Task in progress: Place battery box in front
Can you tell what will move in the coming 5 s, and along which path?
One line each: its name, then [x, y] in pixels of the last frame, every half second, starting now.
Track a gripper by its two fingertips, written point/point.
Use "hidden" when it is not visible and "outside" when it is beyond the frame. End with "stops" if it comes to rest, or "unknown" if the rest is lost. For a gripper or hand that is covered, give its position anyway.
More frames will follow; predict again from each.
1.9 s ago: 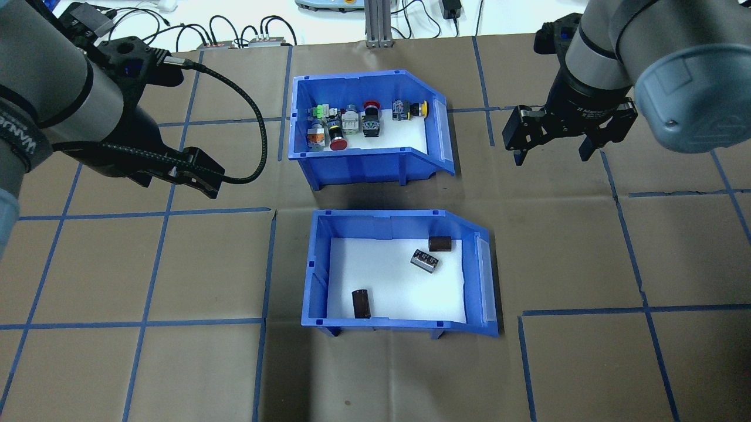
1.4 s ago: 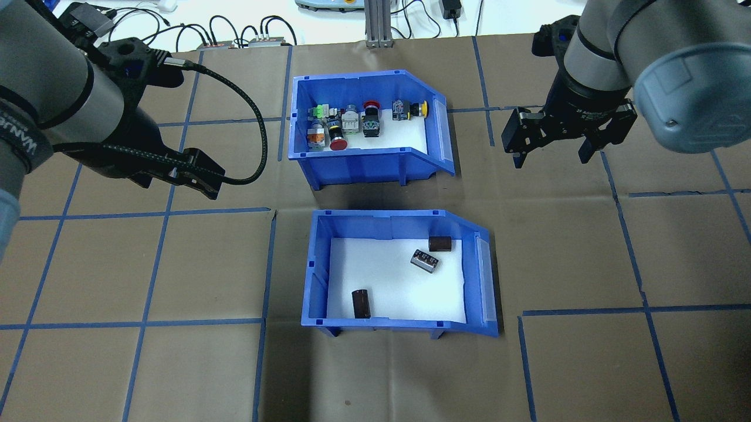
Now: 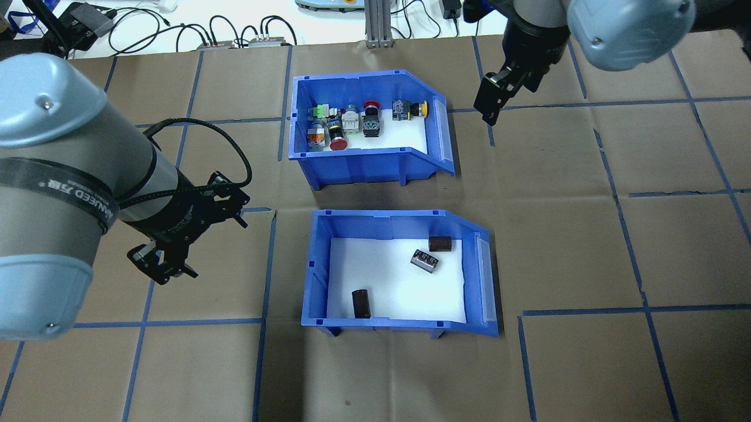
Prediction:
blue bin with black batteries: [399, 272] [399, 272] [399, 272] [399, 272] [399, 272] [399, 271] [399, 262] [384, 234] [336, 192] [302, 149] [324, 115]
blue bin with colorful push buttons: [371, 128] [371, 128] [371, 128] [371, 128] [371, 128] [371, 127] [377, 118] [440, 88] [528, 78] [604, 102] [628, 126]
robot's left gripper: [195, 271]/[241, 227] [256, 325]/[281, 268] [316, 360]/[322, 299] [354, 365]/[355, 308] [366, 363]/[368, 309] [373, 338]/[373, 336] [385, 316]/[385, 316] [372, 291]/[372, 291] [317, 245]/[317, 245] [281, 194]/[281, 194] [310, 151]/[310, 151]
robot's right gripper: [488, 122]/[526, 92] [412, 123]/[426, 84] [356, 143]/[360, 103] [346, 164]/[346, 127] [350, 174]/[351, 154] [353, 163]/[354, 161] [361, 149]/[361, 146] [423, 115]/[423, 113] [516, 103]/[516, 100] [602, 133]/[601, 131] [631, 159]/[629, 156]

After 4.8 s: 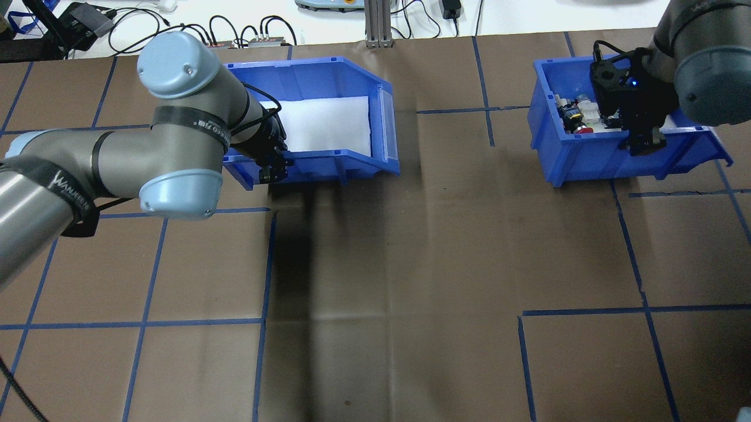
blue bin with black batteries: [306, 122] [345, 110] [385, 108] [384, 120] [384, 127] stops
blue bin with colorful push buttons: [627, 121] [629, 132] [628, 140] [626, 148] [623, 166] [602, 203] [553, 223] [500, 240] [451, 248] [438, 258] [432, 266]
robot's left gripper: [291, 164]/[291, 164] [336, 146]/[336, 146] [372, 152]/[372, 134] [368, 168]/[368, 129] [333, 160]/[343, 115] [244, 140]/[290, 102] [172, 140]/[235, 137] [149, 150]/[212, 156] [123, 175]/[189, 184] [127, 184]/[192, 194] [131, 187]/[195, 196]
robot's right gripper: [623, 151]/[622, 148] [631, 165]/[630, 162] [630, 174]/[629, 171] [628, 184]/[627, 181] [626, 204]/[624, 200] [604, 247]/[603, 243] [544, 271]/[543, 267] [488, 292]/[487, 288] [434, 302]/[434, 298] [421, 322]/[420, 298] [412, 341]/[411, 287]

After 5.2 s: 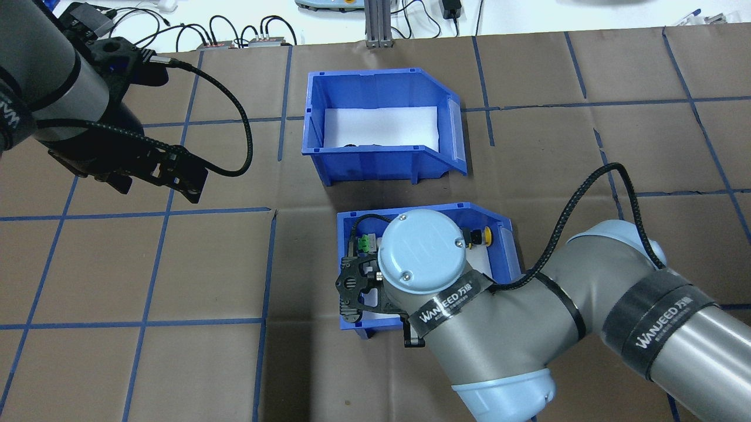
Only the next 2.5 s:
robot's right gripper: [411, 334]/[410, 279] [437, 294]/[442, 237] [499, 222]/[529, 178] [527, 174]/[585, 158] [526, 143]/[589, 144] [525, 142]/[589, 144]

